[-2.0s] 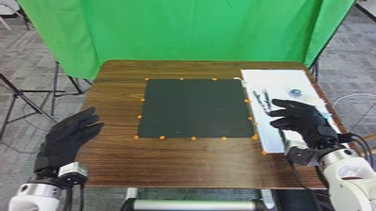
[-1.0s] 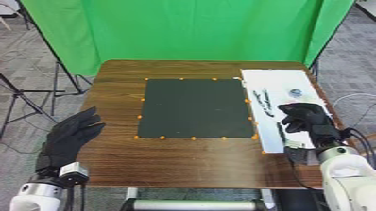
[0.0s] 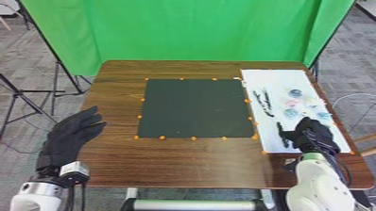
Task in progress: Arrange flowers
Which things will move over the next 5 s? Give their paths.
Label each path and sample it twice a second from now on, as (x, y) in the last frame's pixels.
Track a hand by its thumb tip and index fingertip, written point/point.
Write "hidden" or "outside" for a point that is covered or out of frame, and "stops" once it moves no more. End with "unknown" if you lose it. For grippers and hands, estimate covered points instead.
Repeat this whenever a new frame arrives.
short dark green sprig: (282, 134) (282, 134) (282, 134) (282, 134) (284, 134) (283, 129) (280, 116) (245, 111) (189, 113) (174, 117) (169, 121)
left black-gloved robot hand: (106, 123)/(102, 117) (107, 123)/(102, 116) (106, 122)/(102, 116) (105, 121)/(101, 115) (104, 121)/(100, 115) (103, 121)/(99, 115) (102, 121)/(98, 115) (100, 121)/(96, 115) (98, 121)/(94, 114) (103, 116)/(99, 110) (109, 111)/(105, 104)
right black-gloved robot hand: (280, 134)/(298, 125) (276, 138)/(294, 128) (273, 140)/(288, 127) (277, 141)/(287, 130) (279, 140)/(287, 130) (279, 135)/(287, 126) (278, 122)/(285, 114) (243, 115)/(249, 108) (187, 113)/(191, 106) (172, 117)/(176, 110) (168, 123)/(171, 115)

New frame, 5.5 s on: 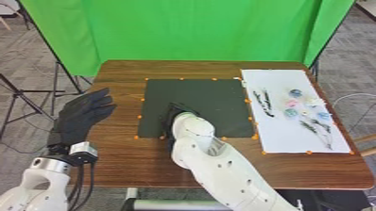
branched leafy green sprig: (317, 131) hidden hidden hidden hidden (317, 130) (317, 130) (316, 129) (310, 121) (274, 98) (213, 101)
left black-gloved robot hand: (116, 105)/(112, 98) (110, 112)/(106, 105) (103, 119)/(98, 113) (98, 125)/(94, 119) (102, 124)/(98, 118) (105, 124)/(100, 117) (105, 123)/(100, 117) (105, 123)/(100, 117) (104, 123)/(99, 117) (101, 123)/(96, 116) (105, 119)/(100, 113)
right black-gloved robot hand: (164, 128)/(166, 120) (200, 118)/(207, 110) (242, 105)/(253, 100) (280, 100)/(296, 95) (305, 121)/(322, 116) (319, 134)/(336, 129) (319, 136)/(331, 131) (318, 138)/(326, 132) (315, 127)/(324, 122) (283, 102)/(290, 97) (221, 103)/(226, 98)

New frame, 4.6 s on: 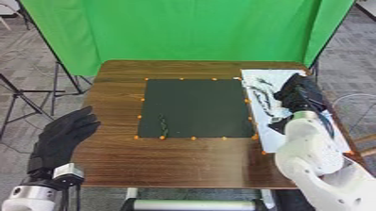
branched leafy green sprig: (265, 93) (200, 103) (189, 116) (184, 120) stops
left black-gloved robot hand: (100, 123)/(96, 116) (106, 118)/(102, 112) (109, 116)/(105, 110) (110, 117)/(106, 110) (109, 117)/(105, 111) (107, 119)/(103, 113) (104, 122)/(100, 116) (105, 121)/(101, 115) (108, 119)/(104, 113) stops
right black-gloved robot hand: (275, 97)/(282, 91) (207, 105)/(212, 99) (196, 118)/(200, 111) (191, 124)/(194, 115) (189, 124)/(192, 114) (197, 113)/(203, 103) (212, 95)/(223, 84) (238, 93)/(251, 84) (256, 102)/(266, 94) (259, 106)/(266, 98) (261, 107)/(267, 99)

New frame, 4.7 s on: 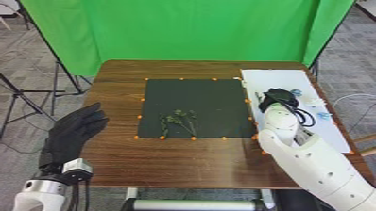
forked dark green sprig: (265, 103) (268, 103) (271, 101) (261, 86) (246, 95) (230, 111) (220, 121) stops
right black-gloved robot hand: (260, 107)/(266, 99) (263, 107)/(268, 99) (263, 105)/(268, 98) (254, 89)/(260, 83) (241, 100)/(246, 92) (228, 118)/(231, 108) (219, 128)/(222, 117) (219, 122)/(226, 111) (225, 106)/(238, 97) (256, 106)/(266, 96) (278, 114)/(287, 104)

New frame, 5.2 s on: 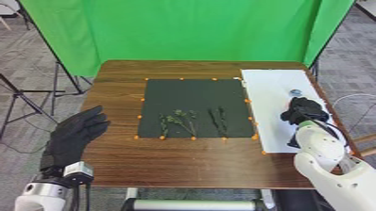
round light blue flower: hidden hidden hidden hidden hidden hidden (166, 108) (158, 117) (156, 119) (156, 123) (155, 128)
left black-gloved robot hand: (110, 122)/(106, 115) (111, 122)/(106, 115) (112, 121)/(107, 115) (112, 121)/(107, 115) (110, 122)/(105, 115) (108, 125)/(103, 119) (109, 127)/(105, 121) (115, 120)/(111, 114) (119, 115)/(114, 108) stops
right black-gloved robot hand: (281, 117)/(291, 106) (283, 120)/(293, 109) (284, 123)/(295, 112) (290, 122)/(296, 113) (281, 117)/(286, 109) (222, 109)/(225, 100) (165, 113)/(166, 102) (158, 121)/(158, 110) (156, 123)/(156, 113) (155, 123)/(158, 111) (160, 119)/(167, 106)

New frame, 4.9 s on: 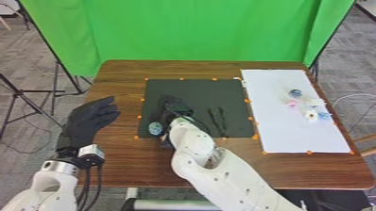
white flower with dark centre: (311, 115) hidden hidden hidden hidden hidden hidden hidden hidden (221, 91) (186, 100)
left black-gloved robot hand: (120, 112)/(116, 106) (114, 122)/(110, 117) (107, 133)/(103, 128) (105, 138)/(101, 133) (108, 136)/(104, 131) (112, 134)/(108, 128) (113, 132)/(110, 126) (113, 131)/(109, 126) (110, 135)/(107, 129) (108, 133)/(104, 128) (107, 130)/(103, 124)
right black-gloved robot hand: (152, 122)/(159, 108) (193, 110)/(199, 98) (233, 98)/(239, 88) (264, 94)/(271, 86) (280, 104)/(289, 96) (296, 113)/(308, 105) (301, 118)/(311, 109) (303, 119)/(310, 111) (281, 112)/(287, 104) (237, 99)/(240, 90) (183, 102)/(184, 92)

